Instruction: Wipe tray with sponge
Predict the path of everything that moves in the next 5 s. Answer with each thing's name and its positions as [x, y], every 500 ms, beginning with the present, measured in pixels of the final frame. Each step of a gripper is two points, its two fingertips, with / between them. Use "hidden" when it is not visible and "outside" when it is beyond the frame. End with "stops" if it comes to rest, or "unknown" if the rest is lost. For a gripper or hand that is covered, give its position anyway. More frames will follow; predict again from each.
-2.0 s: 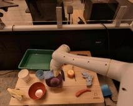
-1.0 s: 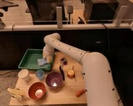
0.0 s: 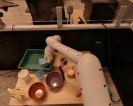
blue sponge: [44, 61] [40, 62] [39, 62] [40, 62] [42, 61] [42, 59] [39, 57] [34, 60] [35, 63] [41, 65] [44, 62]
robot's right gripper: [45, 59]/[44, 59] [41, 60]/[41, 59] [39, 61]/[39, 60] [41, 60]/[41, 60] [43, 60]/[42, 59] [44, 58]/[44, 57] [40, 56]/[40, 55] [35, 58]/[34, 58] [35, 62]/[35, 61] [42, 64]/[42, 63] [45, 61]/[45, 61]

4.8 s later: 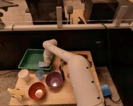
blue sponge: [43, 64] [45, 60] [39, 58] [33, 60] [35, 64] [38, 65] [41, 63] [41, 60] [39, 59] stops
robot's right gripper: [44, 63]/[44, 63] [46, 58]/[45, 58] [40, 57]/[40, 56] [34, 58]/[34, 58] [34, 63]/[33, 62] [40, 64]/[39, 63] [42, 62]/[42, 62] [42, 58]/[42, 57] [40, 57]/[39, 57] stops

